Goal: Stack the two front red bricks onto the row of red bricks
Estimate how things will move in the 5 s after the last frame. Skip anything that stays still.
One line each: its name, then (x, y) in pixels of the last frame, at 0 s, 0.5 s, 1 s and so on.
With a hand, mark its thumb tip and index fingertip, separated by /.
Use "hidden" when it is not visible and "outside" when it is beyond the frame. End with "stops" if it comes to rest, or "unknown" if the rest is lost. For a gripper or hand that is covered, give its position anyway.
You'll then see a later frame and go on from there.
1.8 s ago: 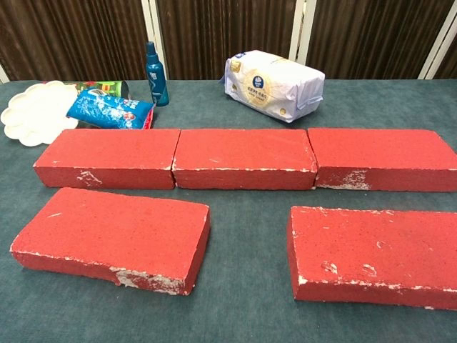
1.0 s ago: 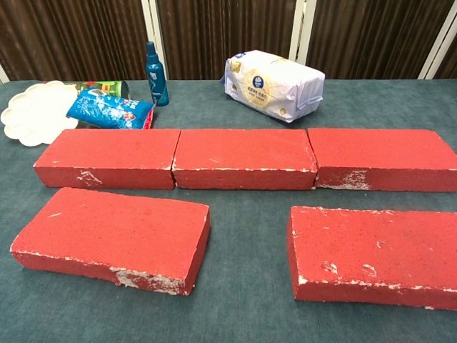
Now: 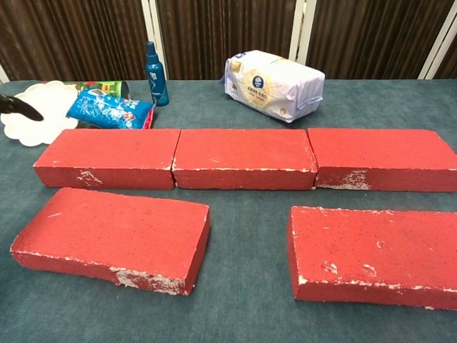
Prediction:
red brick with chipped white patch: (114, 241) (114, 241) (114, 241) (114, 241) (114, 241) (114, 241) (114, 241) (114, 240) (114, 239) (109, 235) (101, 234)
left robot hand: (0, 193)/(42, 119) (26, 228)/(84, 150) (57, 263)/(112, 183) (85, 276)/(138, 195) (107, 268)/(154, 189) (104, 265)/(150, 189) (97, 265)/(143, 192) (93, 267)/(141, 195) (94, 268)/(140, 194) (89, 263)/(135, 191) (81, 263)/(129, 191)

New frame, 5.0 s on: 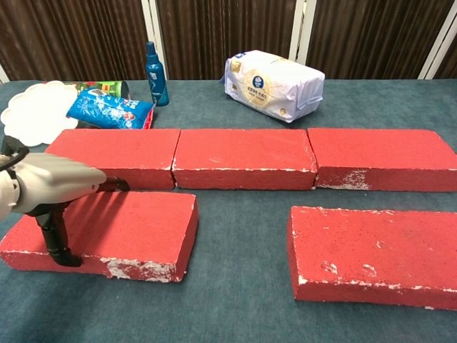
red brick with chipped white patch: (101, 234) (74, 193) (101, 147) (127, 113) (150, 123) (159, 128) (159, 133) (161, 134) (164, 140) stops
left robot hand: (81, 263)/(129, 191) (42, 223)/(96, 148) (80, 172)/(125, 109) (116, 133)/(150, 81) (142, 138)/(166, 92) (150, 144)/(174, 98) (151, 149)/(174, 102) (152, 151)/(177, 104) (155, 152)/(178, 107) (159, 149)/(180, 105) (161, 144)/(184, 98)

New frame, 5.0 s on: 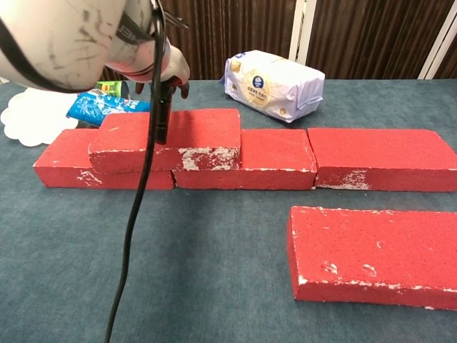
left robot hand: (161, 144)/(184, 98) (132, 142)/(159, 96) (118, 151)/(145, 103) (113, 157)/(141, 109) (121, 157)/(149, 110) (124, 156)/(152, 108) (130, 150)/(157, 101) (117, 113)/(144, 56) outside outside outside

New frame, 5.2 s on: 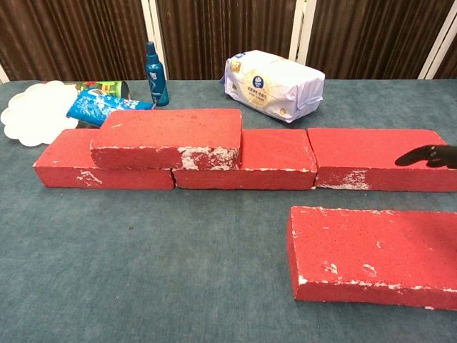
red brick with white specks: (390, 257) (390, 257) (390, 257) (388, 256) (381, 246) (381, 190) (380, 124) (359, 93) (343, 108) (339, 127) (332, 129)
right robot hand: (456, 257)/(396, 163) (449, 289)/(376, 188) (430, 299)/(360, 199) (415, 301)/(350, 203) (400, 289)/(341, 191) (401, 230)/(346, 142) (398, 155)/(361, 71) (369, 117)/(332, 45) (355, 130)/(309, 74) (352, 148)/(306, 96) (343, 151)/(300, 99)

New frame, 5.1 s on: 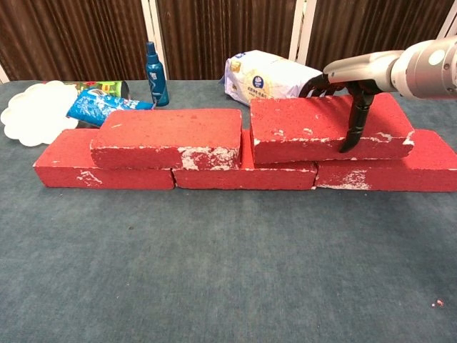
red brick with chipped white patch: (168, 139) (168, 139) (164, 139) (159, 139) stops
red brick with white specks: (330, 129) (322, 133) (318, 134) (313, 136) stops
right robot hand: (341, 151)/(298, 99) (333, 154)/(292, 102) (328, 156)/(288, 104) (323, 159)/(284, 107) (322, 159)/(283, 107) (320, 158)/(283, 106) (319, 159)/(282, 106) (316, 156)/(280, 104) (321, 149)/(285, 94) (363, 128)/(323, 68) (412, 125)/(373, 59)

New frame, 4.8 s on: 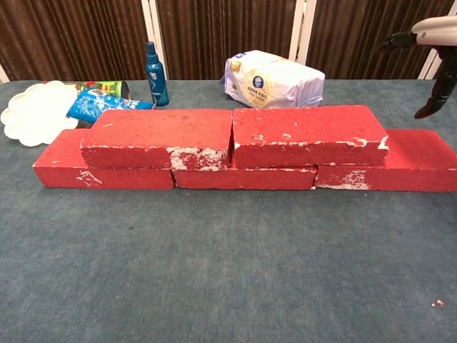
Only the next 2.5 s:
right robot hand: (416, 117)/(376, 51) (406, 136)/(369, 71) (390, 139)/(353, 75) (382, 141)/(343, 76) (409, 119)/(380, 40) outside

